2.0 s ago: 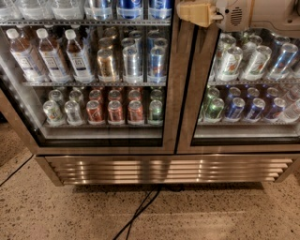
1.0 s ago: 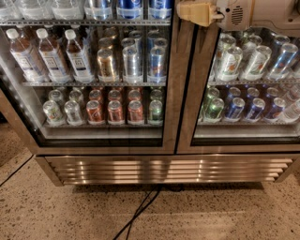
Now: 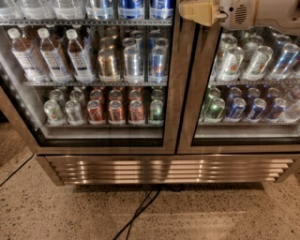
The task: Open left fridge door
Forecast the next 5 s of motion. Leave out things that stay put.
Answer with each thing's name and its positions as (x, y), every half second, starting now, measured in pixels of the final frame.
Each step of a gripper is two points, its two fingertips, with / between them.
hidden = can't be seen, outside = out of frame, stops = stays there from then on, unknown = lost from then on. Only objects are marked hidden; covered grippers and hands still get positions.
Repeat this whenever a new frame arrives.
gripper: (180, 10)/(183, 6) (179, 10)/(183, 6) (178, 10)/(182, 6) (178, 10)/(182, 6) (178, 13)/(182, 9) (178, 17)/(182, 12) (178, 18)/(183, 13) (175, 20)/(180, 15) (167, 27)/(172, 20) (166, 28)/(172, 22) (166, 30)/(172, 23)

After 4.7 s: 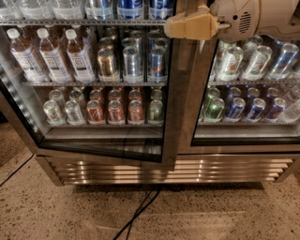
gripper: (166, 29)/(172, 23) (166, 30)/(172, 23) (170, 28)/(176, 22) (173, 29)/(178, 23) (173, 31)/(178, 25) (171, 34)/(177, 28) stops

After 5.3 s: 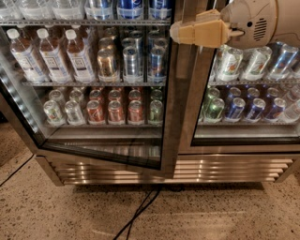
gripper: (172, 33)/(177, 27) (172, 33)/(178, 27) (184, 31)/(196, 14) (197, 30)/(214, 2) outside outside (285, 6)/(291, 0) (243, 42)/(246, 34) (231, 48)/(234, 41) (220, 49)/(222, 41) (202, 54)/(204, 47)

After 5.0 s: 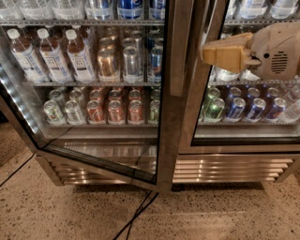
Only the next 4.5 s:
gripper: (202, 54)/(204, 47) (200, 54)/(203, 47) (199, 53)/(202, 45) (199, 52)/(201, 45) (196, 51)/(199, 44) (194, 50)/(198, 42) (193, 49)/(197, 41) stops

